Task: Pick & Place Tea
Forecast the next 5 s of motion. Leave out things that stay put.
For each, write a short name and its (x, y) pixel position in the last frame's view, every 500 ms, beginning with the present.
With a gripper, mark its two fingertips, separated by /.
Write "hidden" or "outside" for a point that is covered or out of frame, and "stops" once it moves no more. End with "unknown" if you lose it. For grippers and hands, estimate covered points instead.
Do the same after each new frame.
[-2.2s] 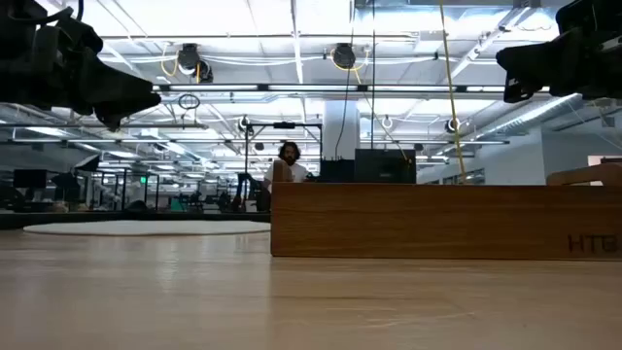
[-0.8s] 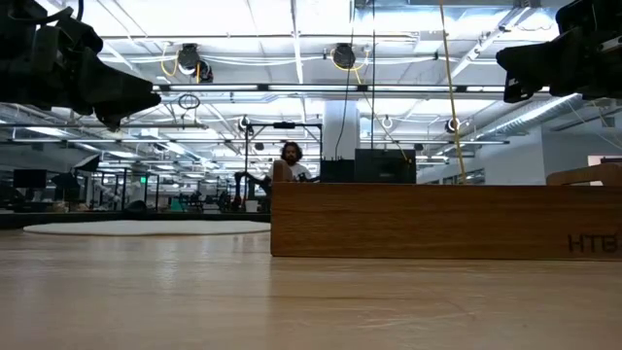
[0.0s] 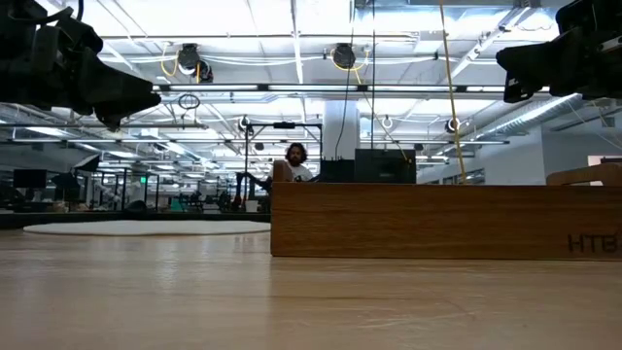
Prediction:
robot's right gripper: (497, 78)/(496, 78) (497, 77)/(496, 78) (497, 78)/(496, 78) (497, 78)/(496, 78) (497, 67)/(496, 67) (474, 93)/(473, 94) (454, 154)/(467, 153) (453, 197)/(470, 194) (474, 228)/(493, 222) (465, 241)/(481, 235) (487, 252)/(487, 251)

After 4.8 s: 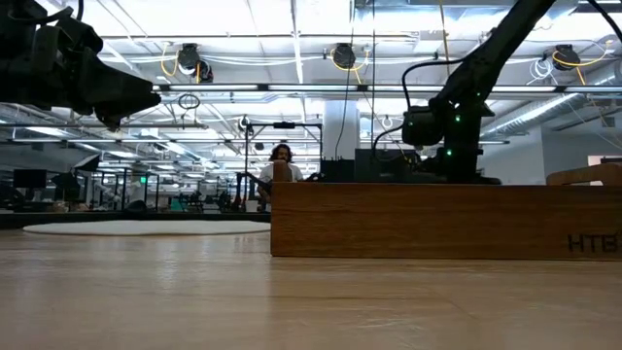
red strawberry tea packet: hidden hidden (413, 158) (404, 139) (395, 119) (365, 115) (351, 116) (342, 119) (337, 121) (333, 122) (323, 73)
robot's left gripper: (164, 100)/(156, 89) (164, 100)/(156, 89) (164, 100)/(156, 89) (164, 100)/(156, 89) (164, 99)/(156, 89) (166, 77)/(160, 58) (227, 78)/(224, 55) (343, 94)/(356, 69) (331, 115)/(349, 97) (345, 101)/(345, 100) (331, 35)/(331, 34)
robot's right gripper: (488, 256)/(493, 254) (461, 208)/(461, 208) (416, 163)/(416, 163) (396, 148)/(396, 148) (401, 129)/(401, 129) (372, 131)/(371, 131) (345, 128)/(345, 128) (344, 131)/(344, 131) (345, 131)/(345, 131) (341, 132)/(341, 132) (359, 127)/(360, 125)

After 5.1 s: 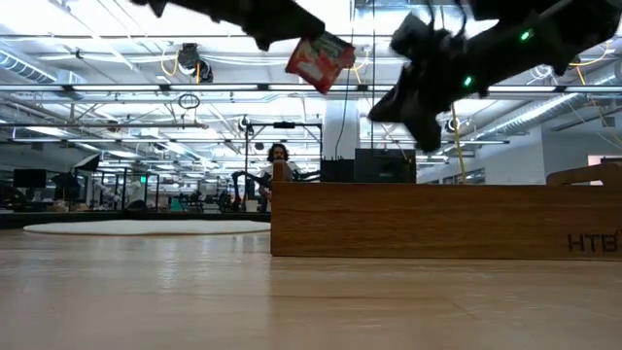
red strawberry tea packet: (321, 60) (333, 104) (352, 133) (347, 162) (336, 199) (331, 212) (331, 212) hidden hidden hidden hidden
robot's left gripper: (326, 34)/(326, 34) (330, 61)/(330, 61) (343, 87)/(343, 87) (343, 117)/(343, 117) (336, 146)/(339, 147) (332, 97)/(339, 97) (349, 101)/(348, 101) (347, 182)/(347, 182) (340, 205)/(340, 205) stops
robot's right gripper: (371, 113)/(372, 111) (408, 68)/(410, 67) (409, 79)/(412, 78) (409, 79)/(411, 78) (409, 80)/(411, 79) (409, 80)/(411, 79) (410, 82)/(412, 81) (411, 84)/(413, 83) (412, 88)/(413, 87) (475, 130)/(475, 130) outside/(606, 127)

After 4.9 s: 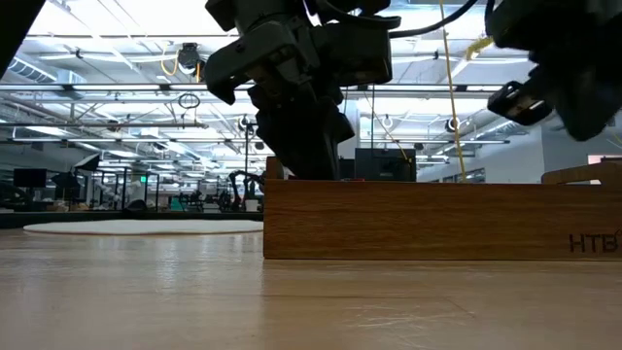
red strawberry tea packet: hidden hidden hidden (350, 197) (356, 199) (360, 201) (361, 204) (356, 205) (353, 204) (356, 200) (364, 195)
wooden tea box: (447, 220) (447, 220) (460, 213) (462, 207) (466, 213) (466, 219) (465, 219) (459, 218) (458, 218) (465, 218) (464, 217)
robot's left gripper: (338, 207)/(338, 207) (338, 207)/(338, 207) (341, 206)/(340, 206) (339, 209)/(339, 209) (341, 204)/(341, 205) (343, 209)/(343, 209) (340, 218)/(340, 218) (352, 247)/(352, 247) (352, 238)/(352, 238) (362, 206)/(362, 207) (372, 151)/(373, 151)
robot's right gripper: (601, 132)/(594, 135) outside/(556, 179) (606, 197)/(585, 192) (600, 196)/(587, 193) (591, 197)/(581, 194) (589, 203)/(580, 201) (587, 204)/(578, 201) (586, 205)/(577, 203) (589, 207)/(580, 204) stops

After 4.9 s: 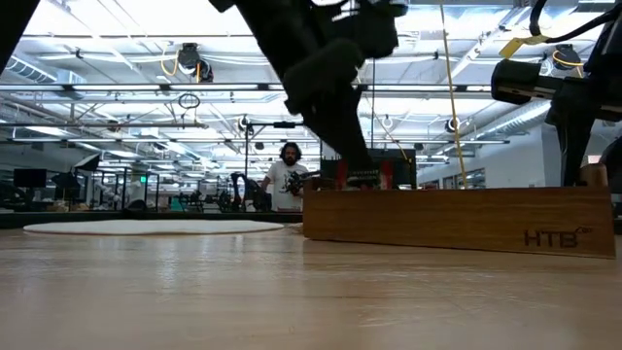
red strawberry tea packet: (363, 194) (367, 195) (374, 196) (380, 196) (381, 196) (381, 196) (381, 196) (381, 195) (372, 195) (361, 194) (355, 193)
wooden tea box: (464, 217) (465, 217) (469, 217) (474, 217) (475, 217) (475, 217) (480, 218) (483, 219) (479, 219) (475, 220) (472, 221)
robot's left gripper: (370, 165)/(370, 165) (374, 126)/(375, 125) (373, 126)/(374, 126) (358, 139)/(359, 140) (360, 133)/(360, 133) (361, 201)/(360, 201) (342, 217)/(340, 215) (346, 223)/(344, 223) (353, 207)/(350, 206) (322, 205)/(317, 202) (312, 163)/(311, 161)
robot's right gripper: (592, 208)/(582, 205) (597, 208)/(582, 204) outside/(584, 191) (525, 70)/(501, 66) (452, 163)/(451, 163) (449, 153)/(449, 153) (449, 151)/(449, 151) (451, 153)/(451, 153) (455, 155)/(455, 155) stops

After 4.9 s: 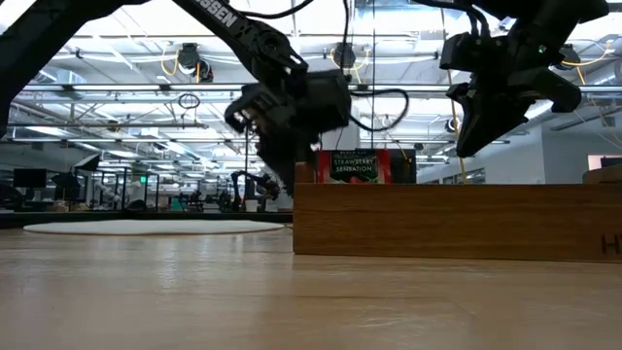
orange tea packet: hidden hidden hidden hidden hidden hidden hidden (353, 115) (352, 109) (350, 101) (348, 97)
robot's left gripper: (308, 192)/(304, 189) (324, 126)/(324, 126) (315, 93)/(315, 92) (314, 113)/(314, 112) (313, 116)/(313, 116) (313, 119)/(312, 119) (314, 116)/(315, 115) (337, 92)/(343, 77) (324, 111)/(336, 95) (331, 97)/(342, 81) (331, 95)/(343, 78)
robot's right gripper: (458, 157)/(458, 157) (451, 158)/(450, 158) (440, 224)/(433, 217) (436, 229)/(431, 222) (430, 231)/(429, 227) (431, 235)/(431, 233) (412, 193)/(411, 192) (370, 139)/(371, 138) (358, 113)/(358, 112) (357, 111)/(357, 111) (354, 104)/(355, 103)

